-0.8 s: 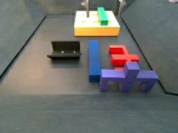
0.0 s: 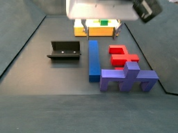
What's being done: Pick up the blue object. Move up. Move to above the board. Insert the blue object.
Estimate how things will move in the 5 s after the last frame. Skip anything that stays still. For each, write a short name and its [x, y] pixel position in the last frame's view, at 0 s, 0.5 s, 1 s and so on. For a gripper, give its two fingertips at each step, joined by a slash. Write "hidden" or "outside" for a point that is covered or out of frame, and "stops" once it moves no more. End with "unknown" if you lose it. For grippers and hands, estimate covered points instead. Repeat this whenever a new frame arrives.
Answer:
long blue bar: [94, 61] [94, 61] [94, 61] [96, 61] [98, 62] [99, 61] [99, 60] [99, 60] hidden hidden hidden
robot gripper: [88, 40]/[114, 39] [87, 48]/[112, 47] [87, 55]/[110, 55] [89, 60]/[108, 59] [92, 62]/[105, 61] [93, 61]/[105, 61] [93, 61]/[105, 61] [92, 60]/[104, 59] outside outside outside

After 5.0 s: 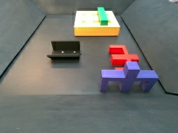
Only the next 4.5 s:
long blue bar: hidden hidden hidden hidden [86, 0] [85, 6] [87, 13] [88, 15] stops
robot gripper: outside outside outside outside outside [81, 11]/[90, 11] [83, 14]/[91, 14] [84, 17]/[93, 17] [85, 18]/[93, 18] [85, 18]/[93, 18]

